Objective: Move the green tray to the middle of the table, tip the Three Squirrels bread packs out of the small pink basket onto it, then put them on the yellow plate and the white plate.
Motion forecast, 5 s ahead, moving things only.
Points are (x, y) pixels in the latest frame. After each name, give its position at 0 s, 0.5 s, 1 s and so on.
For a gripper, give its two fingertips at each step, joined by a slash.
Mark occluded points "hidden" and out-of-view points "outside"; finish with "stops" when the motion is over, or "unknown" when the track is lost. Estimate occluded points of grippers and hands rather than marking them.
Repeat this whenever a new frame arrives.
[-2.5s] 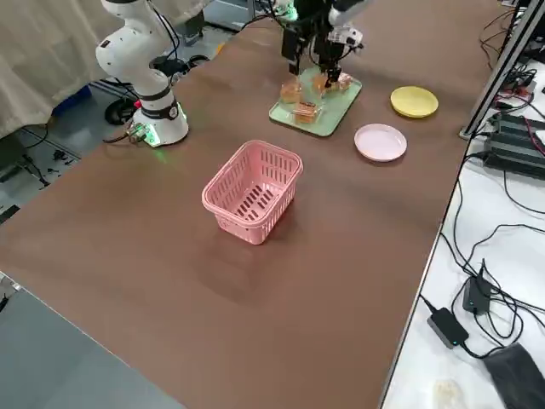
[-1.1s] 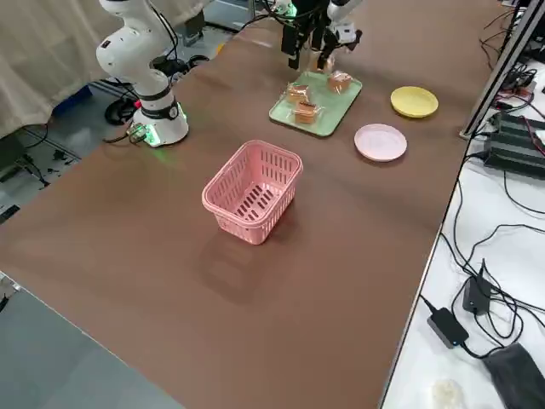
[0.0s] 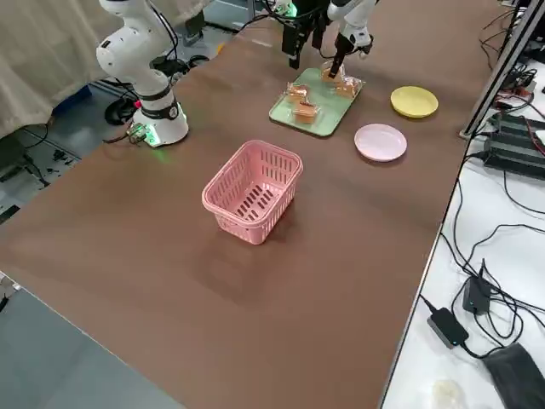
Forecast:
wrapped bread pack: (332, 73) (328, 75) (324, 77) (319, 78) stops
right gripper: (331, 78)/(335, 70) (329, 75)/(333, 68) (327, 72)/(331, 65) (325, 69)/(329, 63) (318, 74)/(323, 66) (312, 79)/(318, 70) (307, 82)/(315, 72) (307, 83)/(317, 73) (304, 87)/(315, 77) (295, 95)/(309, 86) (285, 103)/(303, 95)

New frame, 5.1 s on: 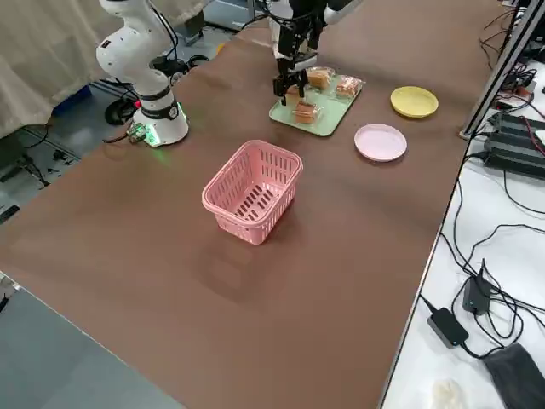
wrapped bread pack: (294, 92) (298, 94) (303, 95) stops
wrapped bread pack: (306, 112) (308, 112) (310, 112) (314, 113) (319, 113) (325, 114) stops
right gripper: (284, 105)/(302, 97) (289, 107)/(308, 98) (295, 109)/(313, 100) (301, 110)/(318, 100) (306, 109)/(322, 100) (311, 109)/(326, 99) (315, 109)/(330, 101) (314, 107)/(329, 100) (307, 101)/(323, 93) (300, 96)/(317, 86) (297, 95)/(314, 84)

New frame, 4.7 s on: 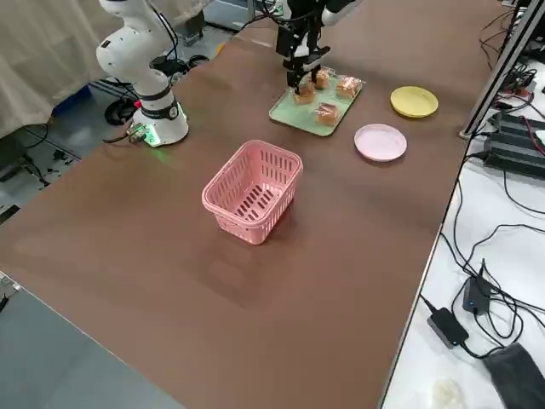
wrapped bread pack: (304, 93) (305, 93) (304, 94) (303, 96) (302, 98) (301, 99) (300, 98) (300, 98) (300, 99) (302, 102) (304, 104)
right gripper: (297, 94)/(314, 84) (296, 95)/(314, 85) (296, 98)/(315, 88) (298, 102)/(315, 92) (300, 106)/(316, 97) (299, 100)/(314, 91) (297, 92)/(311, 81) (297, 87)/(311, 76) (300, 89)/(314, 78) (304, 94)/(319, 83) (307, 97)/(323, 85)

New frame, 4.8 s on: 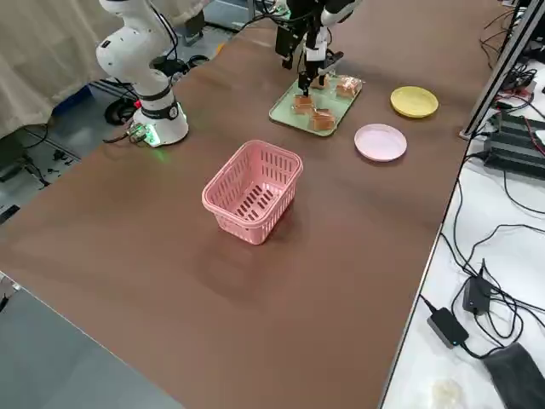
left gripper: (286, 69)/(290, 63) (286, 70)/(290, 64) (285, 70)/(290, 64) (285, 70)/(290, 64) (285, 70)/(290, 64) (285, 70)/(289, 64) (285, 70)/(289, 64) (284, 70)/(289, 64) (288, 68)/(292, 62) (291, 66)/(296, 60) (311, 68)/(322, 55)
right gripper: (306, 96)/(322, 85) (308, 97)/(324, 86) (308, 97)/(323, 85) (305, 96)/(320, 84) (302, 96)/(317, 83) (301, 92)/(316, 80) (301, 88)/(316, 76) (301, 83)/(316, 72) outside outside outside

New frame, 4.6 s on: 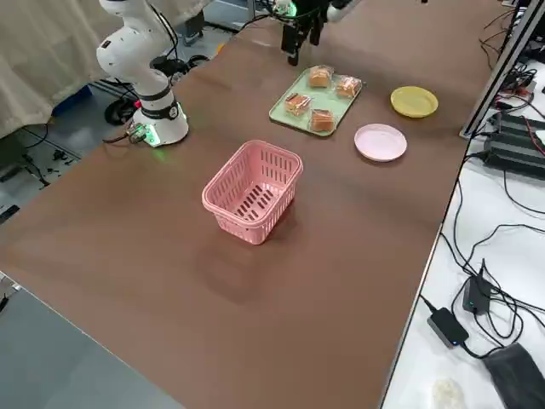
wrapped bread pack: (297, 104) (297, 104) (297, 104) (297, 104) (297, 104) (297, 104) (297, 104) (297, 104) (297, 104) (298, 104) (310, 95)
wrapped bread pack: (348, 86) (348, 86) (348, 86) (348, 86) (348, 86) (348, 86) (348, 87) (348, 88) (347, 88) (346, 88) (360, 78)
left gripper: (292, 66)/(296, 60) (316, 69)/(328, 54) (315, 79)/(330, 65) (309, 91)/(325, 80) (303, 99)/(318, 88) (297, 105)/(312, 94) (294, 107)/(308, 96) (293, 108)/(305, 98) (295, 107)/(304, 99) (297, 106)/(303, 99) (309, 96)/(315, 90)
right gripper: outside outside outside outside outside (364, 72)/(373, 60) (355, 83)/(364, 73) (349, 90)/(357, 81) (347, 91)/(354, 82) (345, 92)/(351, 84) (361, 82)/(365, 75)

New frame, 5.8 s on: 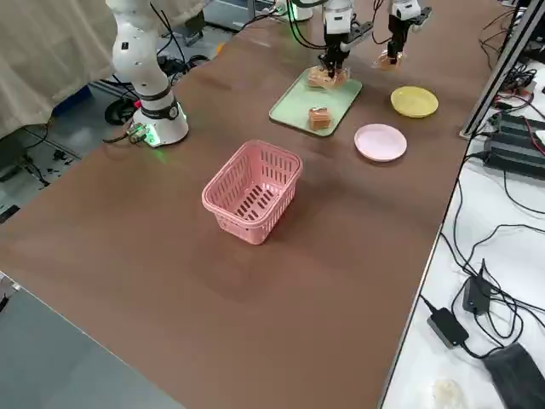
wrapped bread pack: (334, 78) (349, 94) (365, 110) (381, 127) (381, 131) stops
wrapped bread pack: (389, 60) (397, 70) (406, 80) (414, 89) (413, 94) stops
left gripper: (331, 78)/(338, 71) (349, 94)/(355, 87) (366, 110)/(371, 103) (383, 127)/(387, 119) (383, 132)/(388, 124) (383, 137)/(388, 128) (364, 128)/(369, 116) (339, 114)/(346, 100) (327, 112)/(333, 98) (322, 118)/(328, 104) (317, 123)/(323, 110)
right gripper: (392, 63)/(396, 55) (399, 74)/(403, 66) (406, 85)/(410, 76) (413, 95)/(417, 87) (414, 99)/(419, 90) (415, 103)/(420, 94) (390, 92)/(397, 81) (359, 76)/(366, 65) (341, 72)/(348, 61) (331, 77)/(338, 65) (321, 81)/(327, 70)

